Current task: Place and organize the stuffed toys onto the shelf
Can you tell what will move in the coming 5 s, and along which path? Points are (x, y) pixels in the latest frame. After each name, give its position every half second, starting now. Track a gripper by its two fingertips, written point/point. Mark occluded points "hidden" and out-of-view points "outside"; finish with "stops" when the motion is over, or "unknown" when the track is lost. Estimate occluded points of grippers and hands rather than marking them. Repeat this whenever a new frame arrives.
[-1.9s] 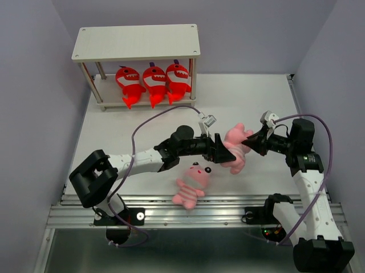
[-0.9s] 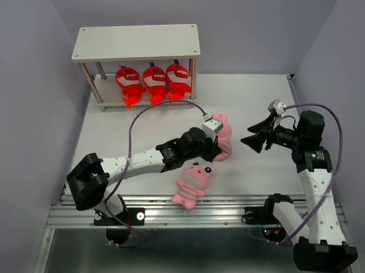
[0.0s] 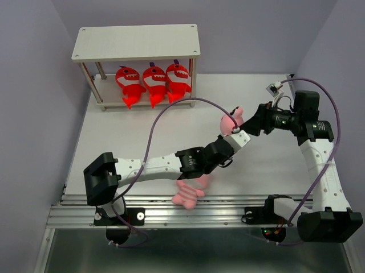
pink striped plush frog: (232, 126) (235, 130) (234, 137) (228, 143) (226, 141) (227, 141) (227, 139) (208, 121) (186, 60) (173, 35) (167, 28)
robot's left gripper: (228, 146)/(228, 146) (233, 148)/(233, 148) (225, 142)/(237, 154) (210, 142)/(217, 154) (217, 146)/(221, 160) (223, 149)/(225, 160) (223, 153)/(223, 153) (203, 137)/(203, 137) (182, 77)/(182, 77) (170, 49)/(170, 49) (166, 46)/(168, 46)
robot's right gripper: (238, 128)/(246, 124) (240, 129)/(241, 129) (242, 130)/(242, 130) (236, 137)/(236, 137) (236, 134)/(236, 134) (237, 133)/(237, 133) (238, 133)/(238, 133) (238, 132)/(248, 118) (235, 147)/(248, 137) stops

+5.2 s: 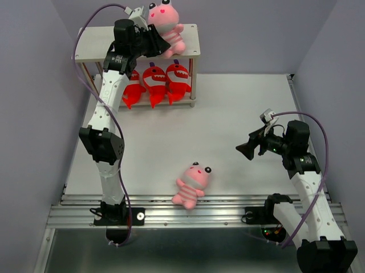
pink striped plush frog: (167, 28) (164, 31) (165, 31) (166, 31) (167, 31) (165, 31) (158, 31) (155, 31) stops
robot's left gripper: (164, 46)/(169, 45) (159, 45)/(169, 42) (158, 46)/(169, 43) (162, 46)/(173, 43) (168, 46)/(171, 45) (166, 47)/(166, 47) (151, 46)/(151, 46) (150, 47)/(150, 47) (140, 45)/(146, 43) (124, 67)/(142, 64) (134, 134)/(149, 133)
robot's right gripper: (236, 146)/(248, 134) (236, 146)/(249, 134) (236, 146)/(249, 134) (236, 146)/(249, 134) (236, 146)/(249, 134) (236, 146)/(249, 134) (236, 146)/(249, 134) (236, 146)/(249, 134) (236, 146)/(249, 134) (233, 153)/(242, 140) (215, 160)/(219, 146)

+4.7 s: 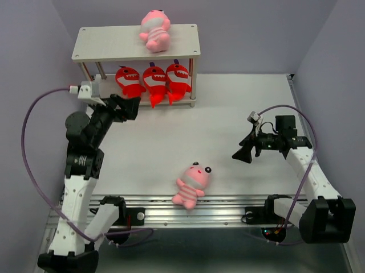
pink striped plush frog: (192, 185) (192, 186) (191, 185) (196, 170) (207, 147) (208, 147) (188, 118) (154, 69) (128, 36) (117, 27) (116, 28)
robot's left gripper: (122, 96)/(140, 96) (136, 142)/(150, 140) (139, 147)/(151, 143) (156, 154)/(166, 151) (185, 163)/(197, 162) (195, 159)/(201, 158) (192, 150)/(192, 150) (149, 91)/(150, 91) (120, 49)/(121, 48) (115, 47)/(116, 46) (120, 47)/(120, 46)
robot's right gripper: (231, 156)/(238, 144) (204, 173)/(207, 157) (199, 179)/(200, 172) (210, 151)/(210, 151) (220, 139)/(220, 139) (220, 142)/(220, 142) (218, 150)/(227, 133) (228, 152)/(241, 139) stops

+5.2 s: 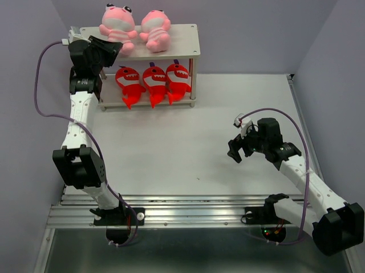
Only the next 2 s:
robot's left gripper: (120, 46)/(121, 44) (119, 48)/(123, 38) (120, 51)/(123, 41) (115, 52)/(120, 37) (104, 65)/(115, 55)

